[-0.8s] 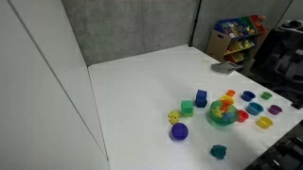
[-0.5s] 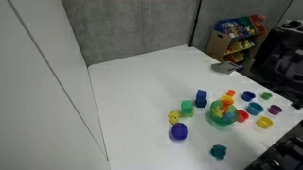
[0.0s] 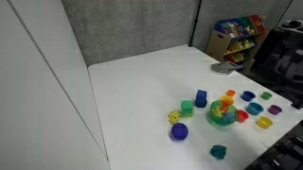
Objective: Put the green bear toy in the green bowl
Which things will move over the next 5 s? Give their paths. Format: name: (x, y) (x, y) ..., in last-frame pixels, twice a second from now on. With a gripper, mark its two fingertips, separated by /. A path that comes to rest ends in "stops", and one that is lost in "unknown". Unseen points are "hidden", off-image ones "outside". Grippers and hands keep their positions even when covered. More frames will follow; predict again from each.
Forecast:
gripper: outside/(295, 63) outside/(295, 63) outside/(290, 64) (278, 70)/(265, 76) (258, 87)/(248, 93) (245, 99)/(236, 105) (245, 103)/(238, 111) (243, 118)/(236, 127) (236, 126)/(229, 137) (231, 136)/(225, 147) (229, 142)/(224, 154)

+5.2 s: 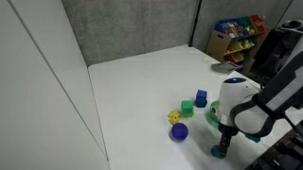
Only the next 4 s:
dark green bear toy: (218, 152) (218, 149) (215, 137) (214, 117) (224, 105) (228, 112) (229, 117) stops
gripper: (227, 145)/(224, 156) (224, 149)/(223, 155) (220, 138)/(219, 141) (219, 117)/(217, 120) (230, 104)/(228, 106) (240, 105)/(234, 109) (246, 97)/(234, 104) (249, 84)/(235, 90) (258, 71)/(245, 77)

